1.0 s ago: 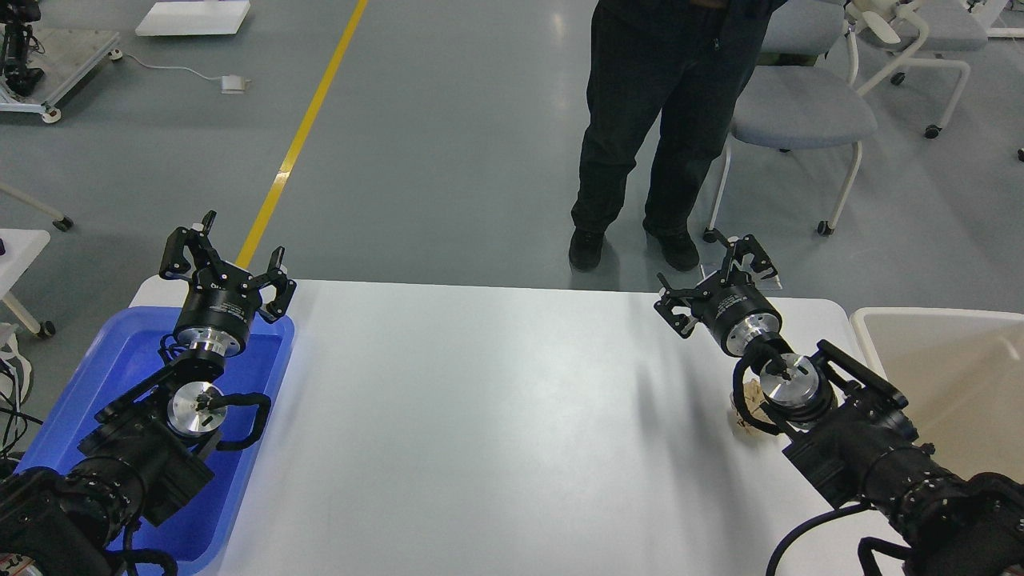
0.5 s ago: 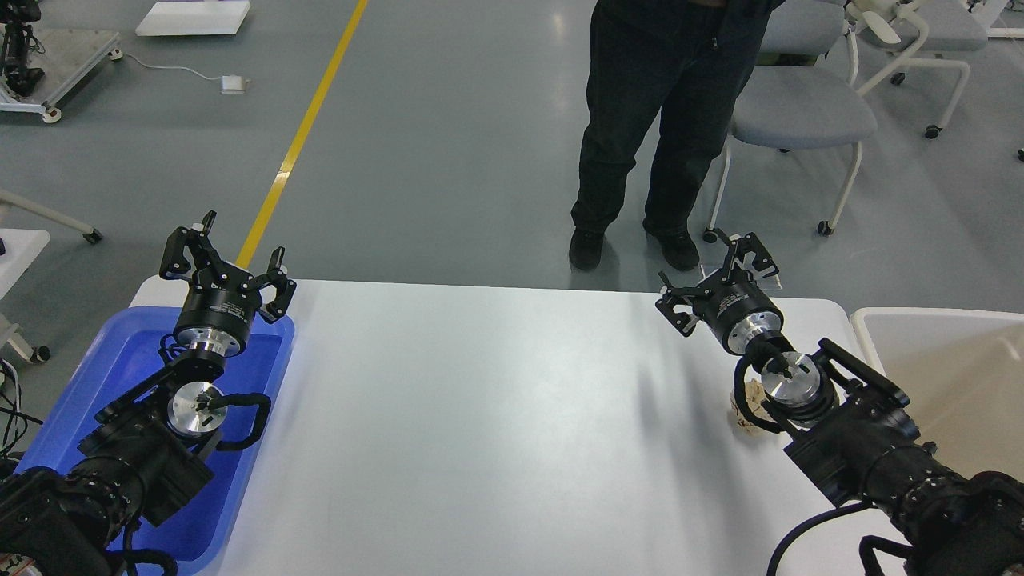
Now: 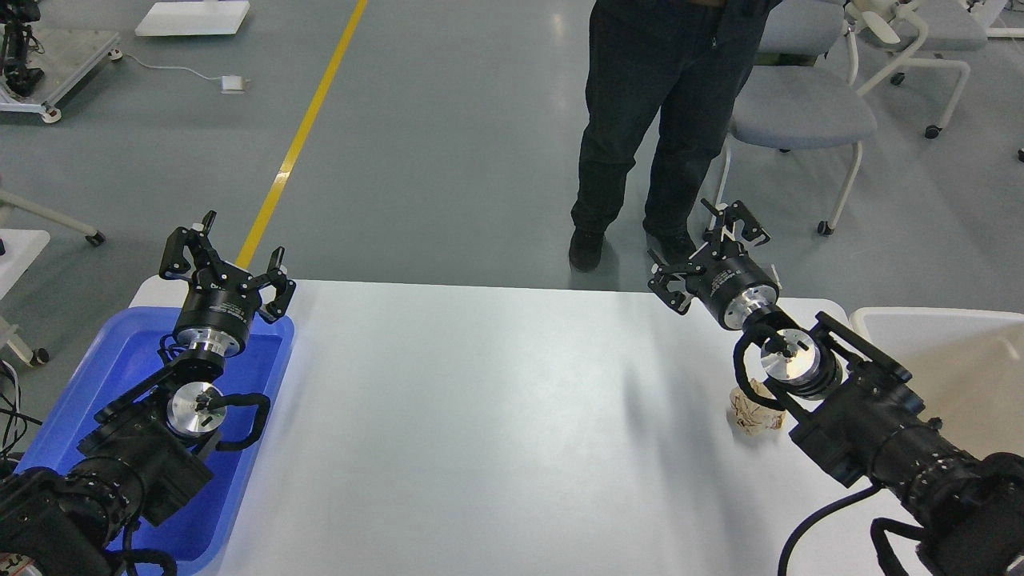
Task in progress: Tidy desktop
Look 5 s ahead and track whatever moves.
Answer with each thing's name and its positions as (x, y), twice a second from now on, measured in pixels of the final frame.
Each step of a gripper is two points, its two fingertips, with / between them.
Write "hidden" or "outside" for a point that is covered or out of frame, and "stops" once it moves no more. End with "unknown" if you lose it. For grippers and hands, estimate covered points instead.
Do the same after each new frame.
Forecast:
crumpled brown paper ball: (757, 408) (757, 408) (757, 408) (757, 408) (757, 408) (757, 408) (753, 411) (758, 409) (776, 368) (821, 277) (916, 167)
robot's right gripper: (711, 206)/(662, 248) (684, 182)/(655, 240) (655, 255)/(681, 294) (690, 330)/(740, 333) (715, 354)/(767, 349) (714, 377)/(765, 370) (715, 389)/(754, 384) (732, 391)/(732, 391) (737, 359)/(737, 359) (774, 273)/(774, 273) (873, 121)/(873, 121)

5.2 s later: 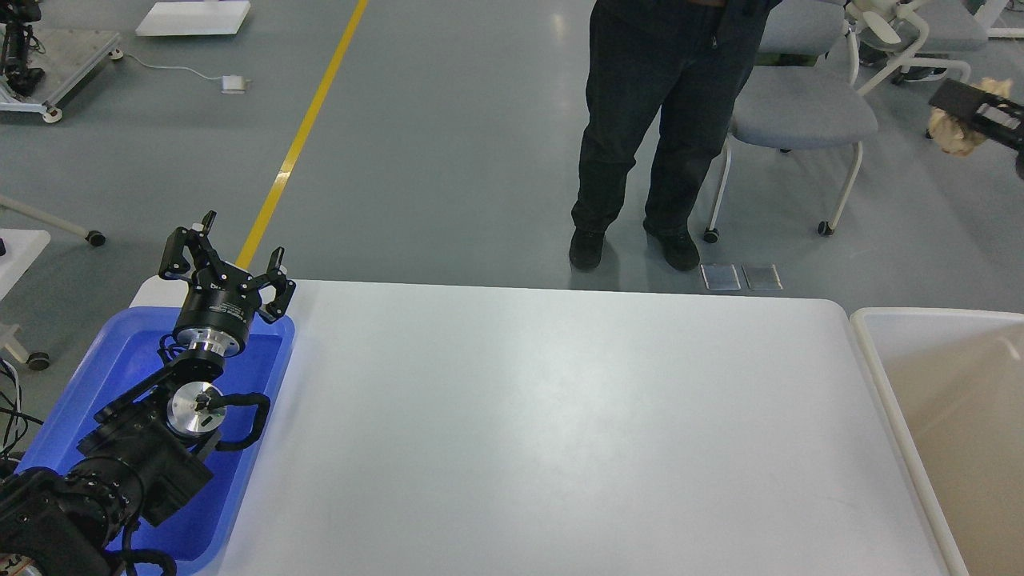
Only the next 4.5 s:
crumpled brown paper ball: (966, 118) (1014, 239) (989, 325) (963, 375) (971, 397) (974, 406) hidden hidden hidden hidden
robot's right gripper: (926, 83)/(926, 83) (1022, 176)/(1022, 176) (993, 294)/(993, 294) (990, 355)/(990, 355) (1002, 393)/(1001, 395) outside/(1003, 440) outside/(999, 432) (991, 268)/(936, 315) (834, 166)/(772, 203) unknown

